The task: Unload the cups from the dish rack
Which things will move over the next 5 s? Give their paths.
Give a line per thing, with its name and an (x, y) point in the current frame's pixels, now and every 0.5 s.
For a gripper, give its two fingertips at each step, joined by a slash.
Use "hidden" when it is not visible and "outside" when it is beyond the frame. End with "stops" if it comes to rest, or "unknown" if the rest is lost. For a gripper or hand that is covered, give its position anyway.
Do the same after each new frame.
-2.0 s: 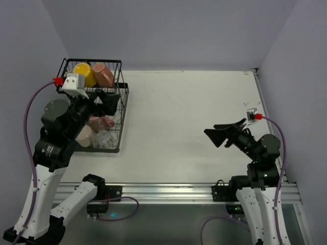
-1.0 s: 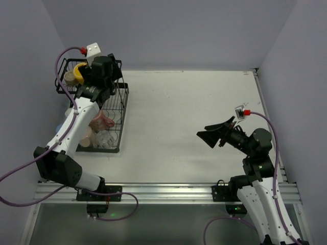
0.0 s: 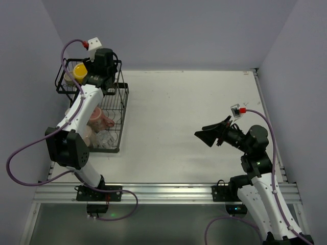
salmon pink patterned mug: hidden (103, 74) (104, 67) (116, 67) (150, 95) (162, 97) (173, 103) (208, 102) (220, 101) (224, 101) (224, 101)
robot's left gripper: (95, 71)/(107, 66) (93, 69)/(107, 63) (90, 60)/(104, 54) (98, 56)/(111, 50) (143, 90)/(150, 86) (154, 92)/(160, 90) (144, 96)/(154, 97) (123, 115)/(138, 122) (123, 121)/(139, 128) (119, 118)/(137, 123) (106, 75)/(128, 74)
robot's right gripper: (195, 132)/(202, 128) (192, 128)/(197, 125) (179, 119)/(185, 116) (170, 110)/(174, 108) (166, 103)/(169, 103) (163, 101)/(165, 101) (168, 102)/(168, 102) (207, 96)/(209, 96) (218, 100)/(220, 100) (212, 94)/(225, 97) (194, 97)/(211, 97)

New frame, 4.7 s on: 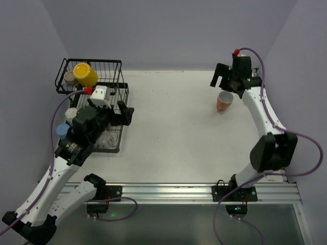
yellow mug with black handle: (85, 75) (85, 75) (85, 75) (85, 75) (85, 75) (85, 73) (87, 69) (115, 83) (143, 101) (150, 107) (165, 110)
robot's left gripper: (114, 105)/(133, 108) (86, 68)/(107, 62) (67, 78)/(86, 69) (74, 76)/(92, 69) (74, 76)/(92, 69) (76, 76)/(92, 70) (70, 66)/(87, 58) (117, 85)/(128, 83) (139, 100)/(145, 100) (145, 102)/(149, 102) (141, 112)/(152, 116)
robot's right gripper: (211, 84)/(228, 89) (188, 109)/(203, 108) (183, 111)/(196, 108) (179, 114)/(192, 110) (177, 115)/(190, 111) (175, 116)/(187, 111) (170, 113)/(182, 108) (161, 108)/(166, 106) (152, 110)/(154, 108) (148, 110)/(149, 109) (158, 121)/(158, 120)

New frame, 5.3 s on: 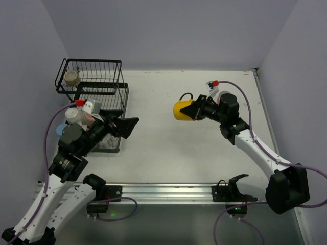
yellow mug with black handle: (185, 109) (200, 100) (201, 104) stops
robot's left gripper: (123, 111)/(138, 118) (114, 120)/(132, 125) (112, 120)/(130, 123) (103, 86)/(125, 86) (68, 71)/(87, 62) (67, 73)/(82, 66) (66, 79)/(82, 71) (64, 82)/(79, 74) (64, 81)/(78, 73) (65, 79)/(76, 73) (69, 74)/(81, 67)
robot's right gripper: (180, 110)/(181, 110) (191, 99)/(193, 99) (192, 106)/(195, 106) (183, 101)/(200, 100) (178, 107)/(192, 105) (176, 107)/(188, 105) (175, 107)/(187, 105) (174, 108)/(186, 106) (174, 108)/(186, 106) (173, 108)/(185, 106) (171, 111)/(183, 108)

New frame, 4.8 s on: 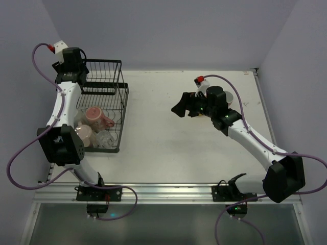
small speckled beige cup: hidden (80, 71) (89, 70) (109, 72) (131, 85) (145, 90) (153, 93) (153, 97) (153, 101) (178, 109) (179, 109)
robot's left gripper: (67, 77)/(79, 70) (72, 71)/(83, 63) (79, 71)/(89, 63) (96, 72)/(105, 66) (124, 86)/(130, 83) (143, 95)/(148, 93) (146, 96)/(150, 93) (147, 96)/(149, 93) (116, 99)/(130, 100) (102, 125)/(120, 125) (98, 126)/(118, 124)
robot's right gripper: (172, 109)/(184, 107) (170, 109)/(181, 107) (164, 104)/(172, 102) (152, 105)/(155, 102) (149, 104)/(152, 100) (146, 99)/(148, 95) (147, 100)/(148, 97) (148, 99)/(148, 99) (151, 108)/(152, 108) (170, 113)/(171, 113) (173, 113)/(179, 111)

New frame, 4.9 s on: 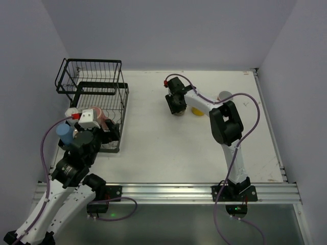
clear glass tumbler: (105, 139) hidden hidden hidden hidden (130, 126) (154, 122) (165, 122) (179, 119) (210, 117) (223, 121)
robot's left gripper: (98, 125)/(118, 124) (97, 133)/(115, 126) (96, 143)/(113, 134) (97, 140)/(110, 133) (99, 137)/(112, 130) (123, 123)/(133, 120) (150, 116)/(154, 116) (159, 121)/(161, 123) (153, 121)/(160, 123) (120, 121)/(134, 126) (110, 128)/(128, 130)
robot's right gripper: (173, 113)/(178, 111) (166, 108)/(182, 103) (168, 118)/(182, 112) (168, 115)/(181, 110) (166, 115)/(180, 110) (168, 130)/(176, 124) (170, 138)/(174, 132) (171, 129)/(174, 125) (175, 119)/(175, 119) (207, 117)/(208, 117) (218, 118)/(218, 118)

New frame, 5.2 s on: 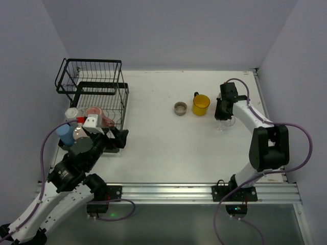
pale pink glossy mug: (85, 135) (85, 135) (85, 135) hidden hidden hidden (96, 135) (110, 127) (131, 118) (146, 122) (149, 123)
robot's left gripper: (109, 128)/(127, 130) (101, 129)/(120, 127) (86, 142)/(104, 131) (78, 147)/(93, 133) (75, 142)/(91, 130) (75, 139)/(90, 129) (81, 137)/(96, 127) (93, 129)/(107, 120) (122, 117)/(130, 113) (134, 119)/(137, 118) (136, 121)/(139, 120)
robot's right gripper: (218, 119)/(219, 119) (211, 105)/(228, 110) (192, 122)/(208, 122) (189, 122)/(203, 120) (187, 126)/(199, 122) (186, 127)/(198, 122) (183, 127)/(194, 123) (169, 131)/(176, 126) (155, 137)/(160, 131) (147, 127)/(150, 123) (147, 128)/(147, 127)

